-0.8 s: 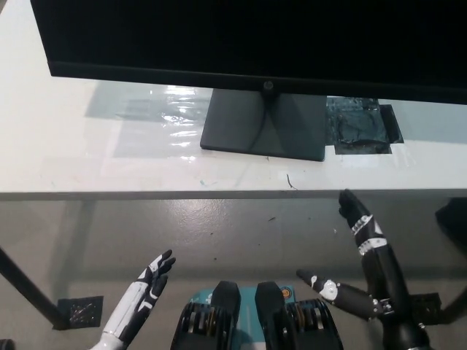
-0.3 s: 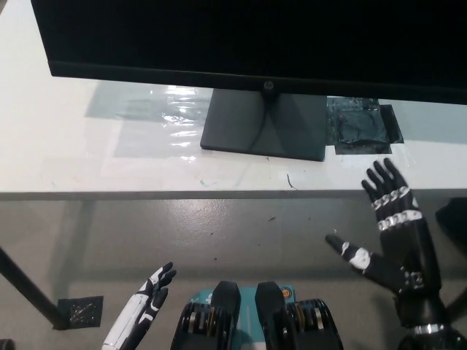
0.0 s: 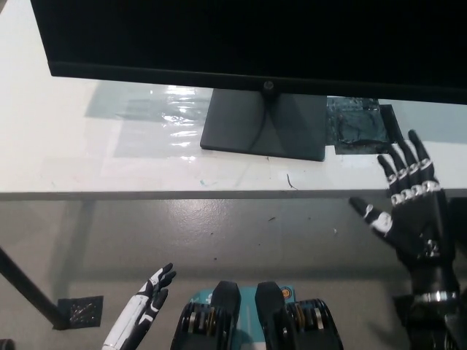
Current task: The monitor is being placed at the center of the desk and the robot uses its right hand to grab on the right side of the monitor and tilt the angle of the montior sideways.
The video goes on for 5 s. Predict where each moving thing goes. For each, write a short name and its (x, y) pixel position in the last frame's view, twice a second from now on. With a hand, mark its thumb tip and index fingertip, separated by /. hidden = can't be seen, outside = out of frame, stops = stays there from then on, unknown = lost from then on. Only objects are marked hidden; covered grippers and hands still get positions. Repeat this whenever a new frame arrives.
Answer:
left robot hand: (166, 289)/(171, 264) (167, 291)/(172, 264) (171, 295)/(176, 266) (173, 296)/(179, 265) (172, 295)/(178, 264) (172, 294)/(178, 263) (172, 293)/(178, 261) (172, 290)/(178, 259) (171, 287)/(177, 256) (169, 285)/(176, 254) (169, 283)/(175, 252)
right robot hand: (352, 201)/(412, 132) (383, 139)/(421, 112) (396, 110)/(412, 104) (391, 101)/(398, 100) (394, 85)/(395, 94) (389, 72)/(389, 90) (380, 69)/(377, 88) (377, 69)/(371, 87) (374, 66)/(369, 85) (373, 61)/(368, 82) (374, 55)/(369, 77)

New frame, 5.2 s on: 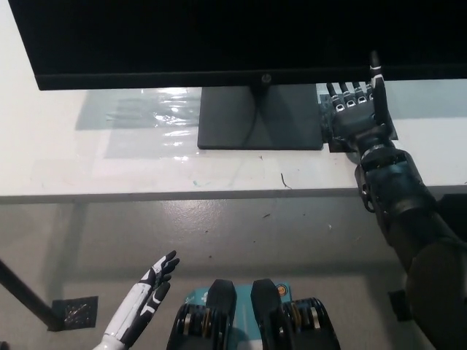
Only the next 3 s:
left robot hand: (169, 283)/(175, 252) (169, 280)/(176, 249) (170, 281)/(176, 250) (171, 281)/(177, 249) (171, 281)/(177, 250) (172, 285)/(178, 254) (173, 292)/(179, 260)
right robot hand: (374, 52)/(369, 75) (384, 70)/(387, 79) (424, 179)/(433, 147) (377, 260)/(421, 203) (317, 290)/(362, 220) (297, 314)/(325, 238) (298, 316)/(319, 236)

